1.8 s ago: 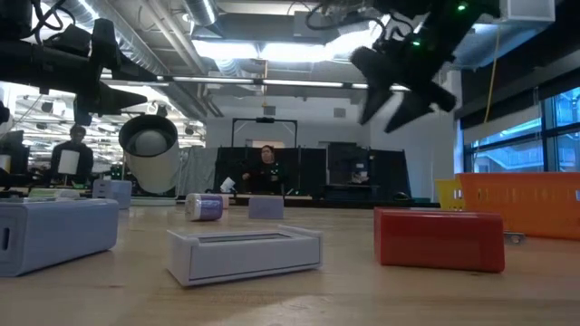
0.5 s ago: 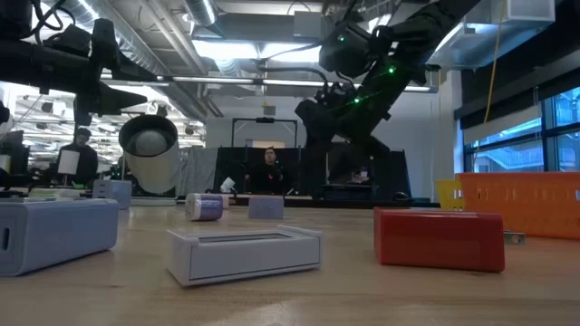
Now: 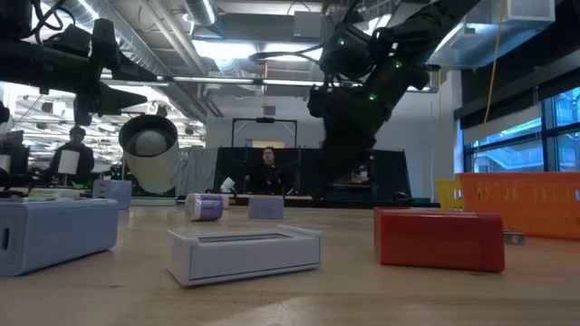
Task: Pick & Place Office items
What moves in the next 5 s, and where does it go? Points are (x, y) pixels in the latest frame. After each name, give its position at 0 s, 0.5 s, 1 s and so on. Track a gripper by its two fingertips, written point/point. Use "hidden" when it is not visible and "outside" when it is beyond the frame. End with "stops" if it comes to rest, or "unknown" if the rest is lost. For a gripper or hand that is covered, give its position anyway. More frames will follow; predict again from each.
small teal item: hidden hidden hidden hidden hidden hidden (395, 199) (331, 54) hidden (390, 67) (438, 137)
robot's right gripper: (313, 178)/(320, 187) (347, 180)/(327, 190) (414, 207)/(365, 207) (429, 211)/(373, 209) (431, 236)/(377, 229) (414, 237)/(379, 229) (403, 227)/(385, 223) (301, 50)/(298, 59) outside (361, 50)/(361, 56) (424, 149)/(429, 148)

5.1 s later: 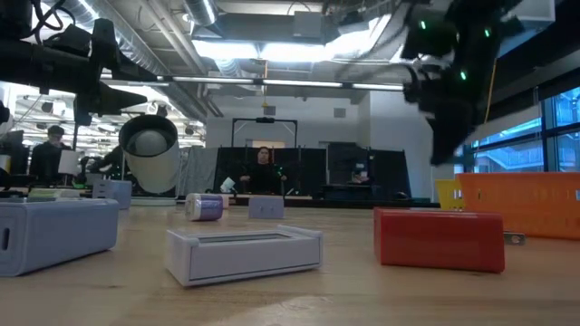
robot's left gripper: (148, 100)/(158, 81) (148, 100)/(158, 81) (148, 100)/(158, 81) (148, 100)/(158, 81) (137, 106)/(149, 84) (157, 87)/(160, 61) (166, 50)/(157, 14) (154, 102)/(142, 67) (88, 161)/(41, 150) (68, 194)/(25, 197) (71, 209)/(29, 216)
robot's right gripper: (435, 165)/(441, 164) (461, 192)/(471, 188) (434, 172)/(448, 170) (394, 123)/(410, 128) (373, 98)/(391, 106) (355, 83)/(375, 95) (340, 64)/(358, 80) (335, 55)/(352, 72) stops

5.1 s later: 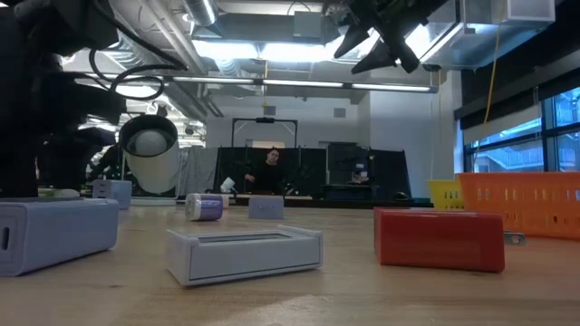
off-white charger block: (54, 199) hidden hidden hidden hidden hidden hidden hidden (275, 4) (274, 8) (284, 20)
robot's left gripper: (71, 210)/(32, 217) (117, 182)/(104, 182) (233, 4)/outside outside outside outside outside outside outside (272, 0)/outside (234, 24)/(248, 25)
robot's right gripper: (336, 58)/(352, 72) (336, 58)/(353, 73) (329, 47)/(344, 65) outside/(291, 17) outside/(276, 36) outside/(275, 29) outside/(273, 25) outside/(274, 18) outside/(273, 9) outside/(274, 15) (278, 13)/(279, 34)

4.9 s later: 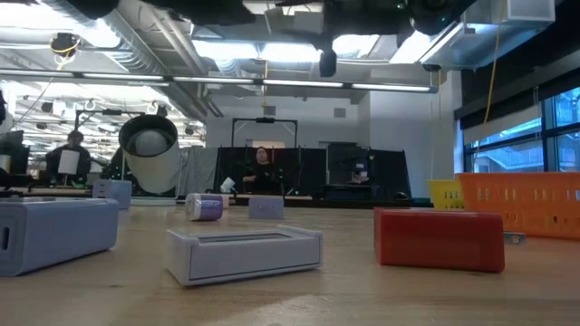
off-white charger block: (277, 19) (311, 24) (392, 48) (489, 91) (518, 149) hidden hidden hidden hidden hidden hidden
robot's left gripper: (242, 20)/(255, 20) (230, 55)/(242, 57) (244, 79)/(256, 73) (246, 82)/(259, 70) (260, 78)/(270, 60) (263, 65)/(271, 43) (212, 73)/(219, 27) (208, 143)/(216, 134) (197, 207)/(206, 212) (219, 214)/(227, 215) (289, 81)/(300, 73)
robot's right gripper: (277, 9)/(278, 29) (291, 14)/(293, 37) (381, 39)/(389, 59) (484, 82)/(493, 97) (508, 148)/(518, 159) (507, 169)/(518, 179) (484, 150)/(498, 173) (454, 130)/(470, 160) (442, 124)/(459, 155) (434, 118)/(451, 150) (380, 54)/(393, 98)

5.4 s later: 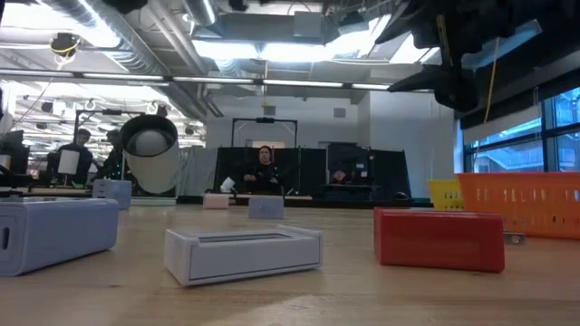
purple and white cylinder: hidden (318, 36) (324, 44) (327, 52) (327, 58) (329, 70) (334, 85) (445, 98) (518, 117) hidden hidden
robot's left gripper: outside (316, 32)/(330, 28) (329, 54)/(341, 50) (332, 60)/(344, 57) (330, 67)/(341, 65) (329, 68)/(343, 64) (327, 77)/(348, 61) (323, 96)/(342, 81) (322, 100)/(339, 88) (322, 101)/(338, 90) (318, 110)/(335, 98)
robot's right gripper: (376, 46)/(388, 91) (361, 23)/(370, 69) (352, 37)/(364, 80) (325, 38)/(336, 83) (322, 47)/(328, 77) (323, 51)/(327, 73) (328, 74)/(333, 95) (414, 78)/(418, 99) (539, 96)/(540, 119) (518, 144)/(527, 155) (521, 168)/(535, 178)

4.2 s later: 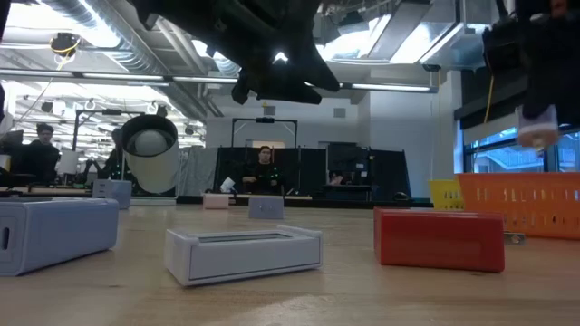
robot's left gripper: (322, 101)/(339, 90) (322, 101)/(338, 90) (317, 125)/(336, 109) (271, 163)/(287, 131) outside outside outside outside outside outside outside
robot's right gripper: (528, 118)/(532, 135) (522, 161)/(532, 169) (519, 166)/(537, 179) (517, 164)/(538, 180) (519, 164)/(537, 179) (489, 155)/(506, 173) (465, 148)/(483, 168) (459, 148)/(478, 168) (442, 138)/(461, 160) stops

